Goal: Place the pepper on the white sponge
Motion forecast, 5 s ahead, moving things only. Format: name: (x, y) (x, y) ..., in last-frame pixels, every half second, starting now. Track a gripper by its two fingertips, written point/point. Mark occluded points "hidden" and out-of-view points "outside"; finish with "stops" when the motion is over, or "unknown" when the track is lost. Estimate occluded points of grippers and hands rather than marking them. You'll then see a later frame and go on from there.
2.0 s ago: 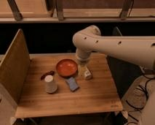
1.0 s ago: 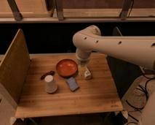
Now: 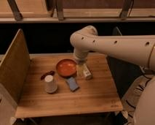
robot's right gripper: (78, 76)/(75, 60) (74, 72)/(70, 56) (67, 68)/(60, 53) (68, 66)/(60, 51) (61, 69)/(51, 56) (56, 71)/(46, 61) (55, 71)/(45, 61) (51, 75)/(40, 66) (53, 76)/(45, 68) (52, 78)/(44, 70) (51, 79)/(44, 72)

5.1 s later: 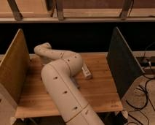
dark red pepper: (48, 75) hidden hidden hidden (59, 62) (65, 66) (67, 69) (71, 73) (75, 77) (73, 80) (72, 81)
robot's right gripper: (51, 79)/(45, 72) (49, 76)/(47, 74) (47, 72)/(47, 71) (49, 62)/(48, 62) (60, 61)/(60, 61) (66, 66)/(66, 65) (68, 68)/(68, 67) (71, 70)/(70, 69) (77, 77)/(77, 76) (74, 80)/(74, 79) (73, 83)/(73, 80)

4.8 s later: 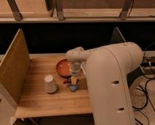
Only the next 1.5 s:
dark red pepper: (72, 81) (72, 81) (71, 84) (71, 87)
robot's right gripper: (73, 82)/(73, 81) (73, 85)/(73, 78) (73, 88)/(73, 75) (73, 88)/(73, 75)

